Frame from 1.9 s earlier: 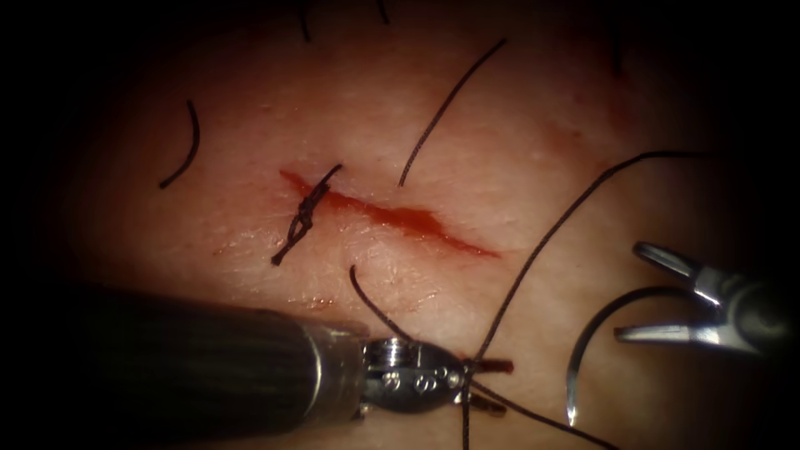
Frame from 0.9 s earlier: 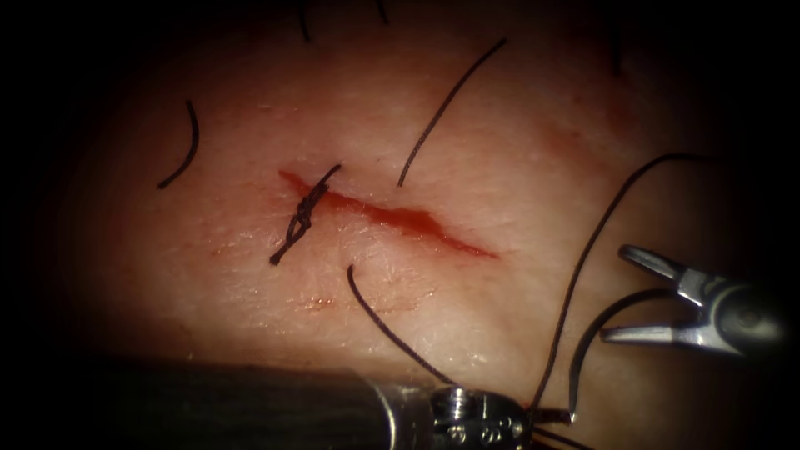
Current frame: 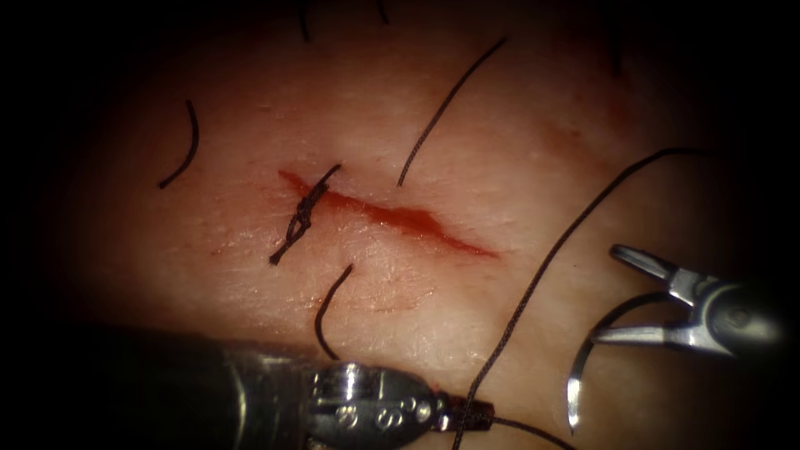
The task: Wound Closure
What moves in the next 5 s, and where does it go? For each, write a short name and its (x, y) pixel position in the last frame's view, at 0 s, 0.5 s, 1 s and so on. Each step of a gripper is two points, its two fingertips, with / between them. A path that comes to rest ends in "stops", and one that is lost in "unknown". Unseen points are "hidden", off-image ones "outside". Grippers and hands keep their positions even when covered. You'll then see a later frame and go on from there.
black suture thread: (502, 306) (450, 296) (406, 275) (395, 287) (444, 269) (525, 221) (503, 199) (462, 181) (431, 191) (402, 208) (381, 234)
curved metal needle: (615, 333) (615, 333) (615, 333) (620, 356) (626, 371) (632, 370) (635, 364) (635, 360) stops
left gripper: (494, 411)/(491, 424) (345, 394)/(342, 405) (291, 321)/(290, 335) (284, 309)/(284, 327) (298, 262)/(299, 285) (354, 181)/(357, 203) (400, 154)/(400, 172) (402, 170)/(400, 186) (381, 172)/(378, 187) (367, 182)/(364, 198) (359, 202)/(355, 217)
right gripper: (612, 250)/(591, 336) (594, 215)/(572, 306) (562, 85)/(534, 190) (337, 108)/(315, 190) (216, 160)/(199, 219) (238, 220)/(223, 278) (247, 227)/(231, 300) (259, 230)/(241, 304) (294, 225)/(284, 259) (319, 221)/(314, 232) (330, 223)/(324, 232)

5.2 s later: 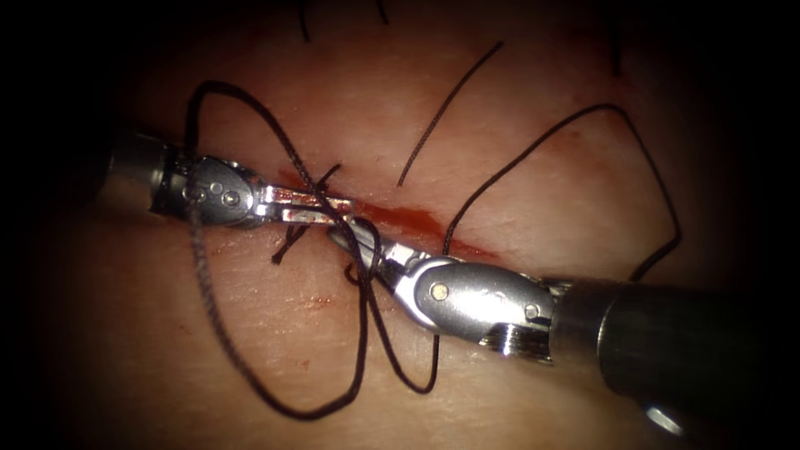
black suture thread: (375, 244) (356, 269) (350, 269) (365, 281) (390, 263) (389, 256) (378, 267) (372, 280) stops
curved metal needle: (635, 356) (635, 356) (632, 359) (610, 363) (620, 361) stops
left gripper: (351, 206)/(348, 221) (325, 228)/(322, 243) (319, 221)/(316, 236) (316, 193)/(315, 209) (324, 185)/(322, 203) (342, 171)/(339, 189) (342, 172)/(337, 189) (328, 183)/(323, 199) (326, 182)/(321, 200) (310, 195)/(305, 213) (301, 214)/(295, 232)
right gripper: (335, 224)/(329, 234) (340, 216)/(334, 226) (326, 217)/(319, 229) (328, 220)/(320, 231) (302, 224)/(295, 237) (270, 242)/(265, 255) (271, 244)/(266, 257) (283, 234)/(277, 248) (249, 240)/(243, 254) stops

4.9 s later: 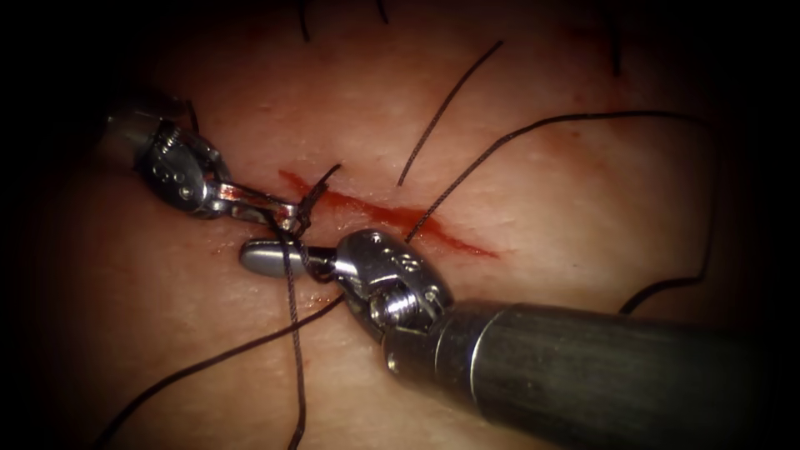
black suture thread: (372, 275) (376, 268) (379, 262) (382, 257) (385, 260) (384, 262) (377, 262) (369, 262) (362, 262) (354, 262) (348, 262)
left gripper: (300, 211)/(294, 229) (306, 226)/(300, 244) (313, 242)/(307, 259) (316, 262)/(311, 281) (311, 304)/(301, 329) (325, 333)/(307, 378) (329, 336)/(312, 384) (303, 332)/(295, 369) (274, 326)/(267, 368) (244, 319)/(238, 367) (222, 318)/(219, 376)
right gripper: (246, 245)/(240, 259) (249, 232)/(243, 248) (252, 218)/(246, 237) (259, 206)/(251, 230) (277, 201)/(265, 234) (289, 198)/(272, 234) (287, 198)/(271, 233) (285, 200)/(269, 234) (282, 204)/(267, 236) (278, 208)/(265, 238) (277, 210)/(264, 240)

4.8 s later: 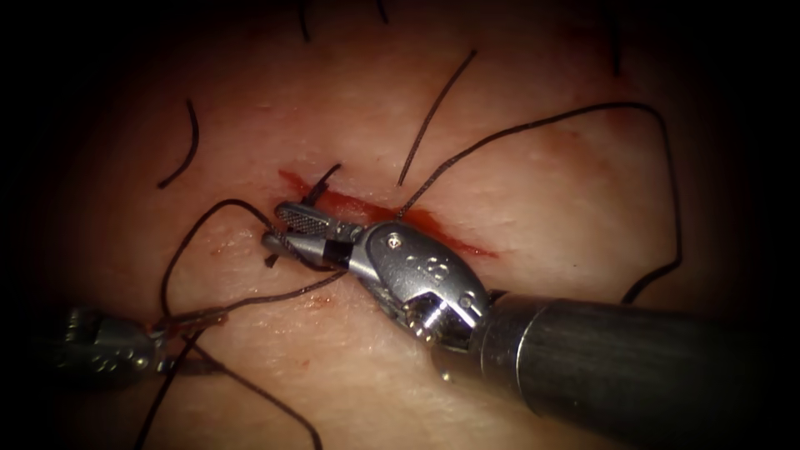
black suture thread: (350, 262) (346, 262) (342, 262) (338, 262) (343, 262) (350, 262) (350, 265) (354, 279) (361, 282) (365, 285) (369, 288)
curved metal needle: (626, 359) (626, 359) (626, 359) (626, 359) (626, 359) (626, 359) (622, 360) (619, 363) (618, 363) (615, 364) (611, 365)
left gripper: (226, 315)/(221, 366) (217, 324)/(217, 390) (201, 339)/(205, 423) (158, 316)/(168, 409) (173, 329)/(179, 387) (204, 354)/(204, 366) (213, 253)/(214, 266) (249, 239)/(250, 251) (261, 251)/(262, 263) (259, 265)/(259, 277) (262, 276)/(262, 289)
right gripper: (276, 210)/(264, 240) (277, 211)/(265, 241) (279, 212)/(266, 242) (280, 212)/(266, 244) (286, 198)/(271, 229) (292, 180)/(276, 210) (259, 212)/(254, 229) (230, 238)/(229, 250) (236, 248)/(234, 260) (257, 245)/(255, 258) (272, 240)/(269, 253)

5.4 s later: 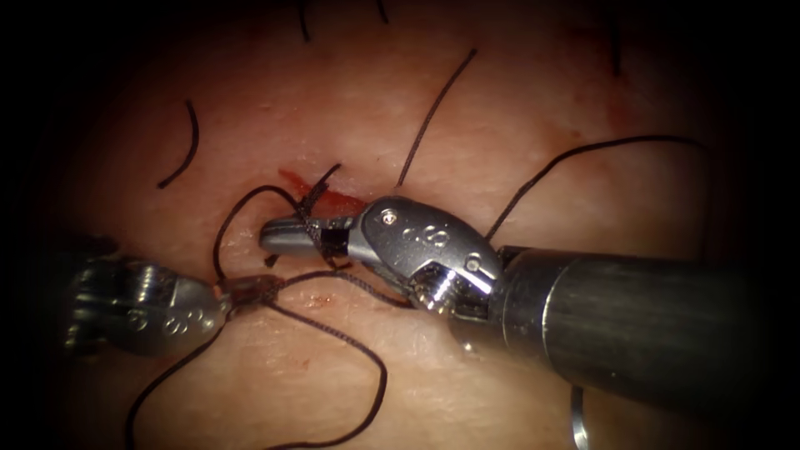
black suture thread: (372, 288) (394, 300) (398, 308) (400, 311) (400, 306) (369, 278) (364, 265) (360, 267) (360, 267) (367, 283) (375, 303)
curved metal needle: (605, 368) (599, 370) (603, 370) (608, 369) (612, 368) (621, 363) (610, 389) (608, 401) stops
left gripper: (278, 283)/(278, 296) (364, 305)/(364, 318) (365, 335)/(366, 350) (351, 347)/(352, 363) (314, 329)/(314, 349) (309, 202)/(309, 224) (336, 173)/(331, 193) (342, 193)/(334, 209) (337, 209)/(327, 223) (308, 219)/(290, 260) (273, 228)/(244, 302)
right gripper: (264, 229)/(261, 241) (242, 216)/(239, 230) (235, 199)/(230, 214) (253, 182)/(243, 213) (311, 166)/(288, 236) (295, 224)/(285, 291) (287, 252)/(282, 323) (277, 271)/(280, 338) (278, 273)/(284, 335) (288, 270)/(295, 330) (299, 265)/(307, 323)

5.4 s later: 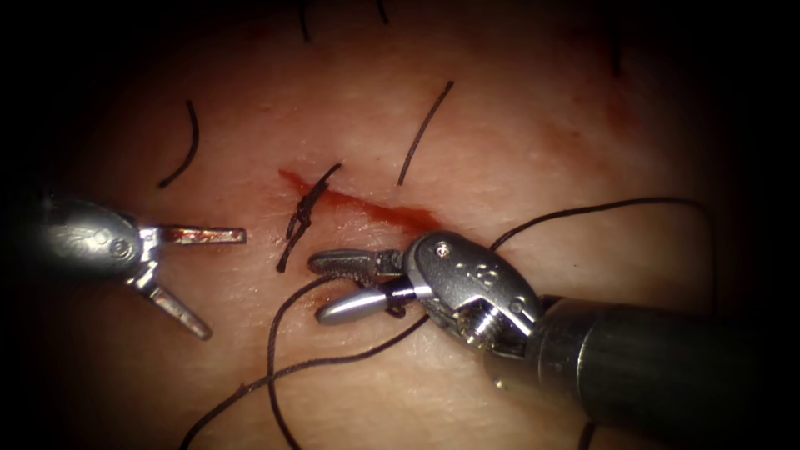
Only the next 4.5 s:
left gripper: (245, 235)/(208, 335) (212, 255)/(207, 377) (192, 248)/(205, 345) (231, 251)/(241, 344) (234, 264)/(239, 363) (270, 283)/(272, 344) (305, 302)/(305, 326) (305, 296)/(304, 311) (278, 281)/(276, 296) (269, 280)/(266, 296)
right gripper: (309, 261)/(316, 318) (320, 241)/(320, 295) (341, 227)/(338, 282) (398, 222)/(391, 285) (445, 259)/(440, 339) (425, 283)/(422, 364) (404, 308)/(405, 390) (342, 309)/(344, 391) (354, 299)/(354, 371) (339, 319)/(339, 333)

